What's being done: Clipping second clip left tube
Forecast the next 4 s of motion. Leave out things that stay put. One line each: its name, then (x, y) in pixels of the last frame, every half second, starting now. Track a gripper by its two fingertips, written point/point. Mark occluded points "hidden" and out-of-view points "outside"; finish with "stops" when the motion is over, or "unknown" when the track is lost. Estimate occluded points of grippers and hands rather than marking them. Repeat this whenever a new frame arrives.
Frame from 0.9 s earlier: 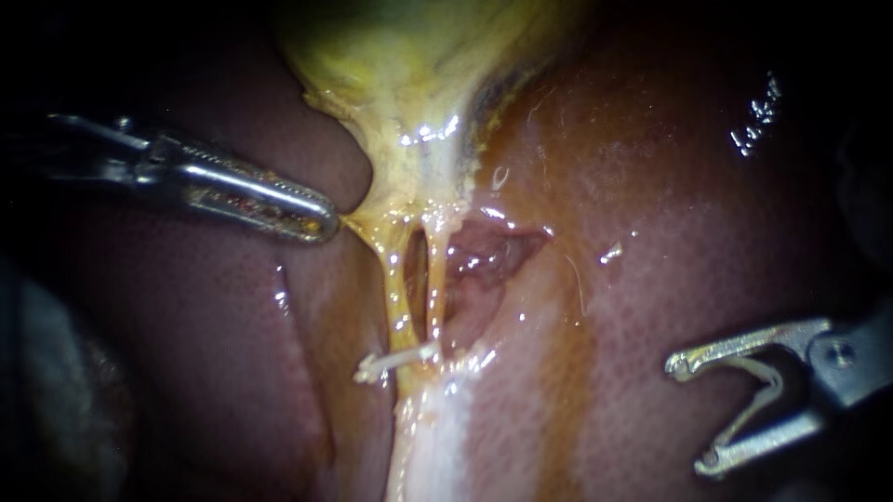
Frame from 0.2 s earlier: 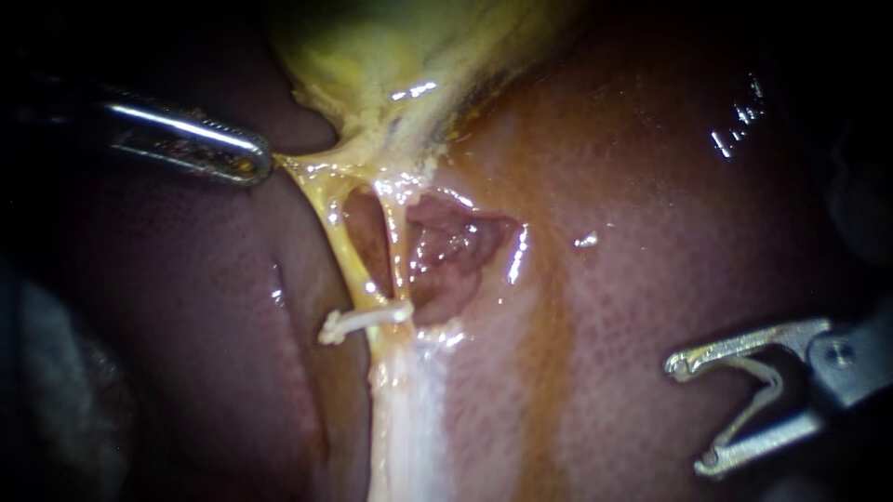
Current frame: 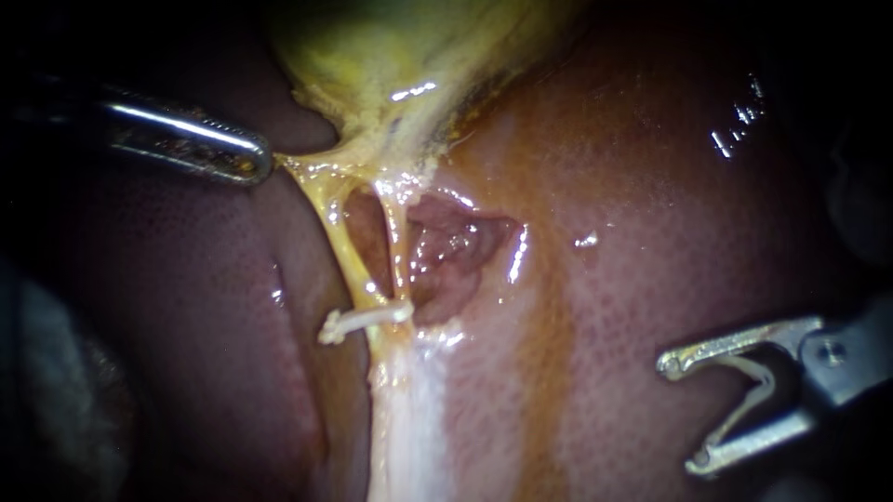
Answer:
white surgical clip: (734, 399) (593, 351) (446, 294) (424, 295) (393, 300) (367, 326) (340, 362) (334, 364) (333, 357)
white surgical clip: (364, 321) (364, 321) (366, 322) (366, 323) (366, 323) (361, 330) (337, 358) stops
left gripper: (271, 155)/(266, 169) (272, 155)/(268, 169) (275, 158)/(271, 172) (278, 159)/(274, 173) (280, 160)/(276, 174) (280, 160)/(276, 174) (280, 169)/(276, 183) stops
right gripper: (661, 364)/(691, 467) (523, 314)/(529, 420) (393, 265)/(378, 354) (385, 267)/(362, 343) (362, 275)/(332, 349) (325, 298)/(306, 376) (289, 333)/(276, 413) (281, 345)/(275, 403) (280, 351)/(283, 381)

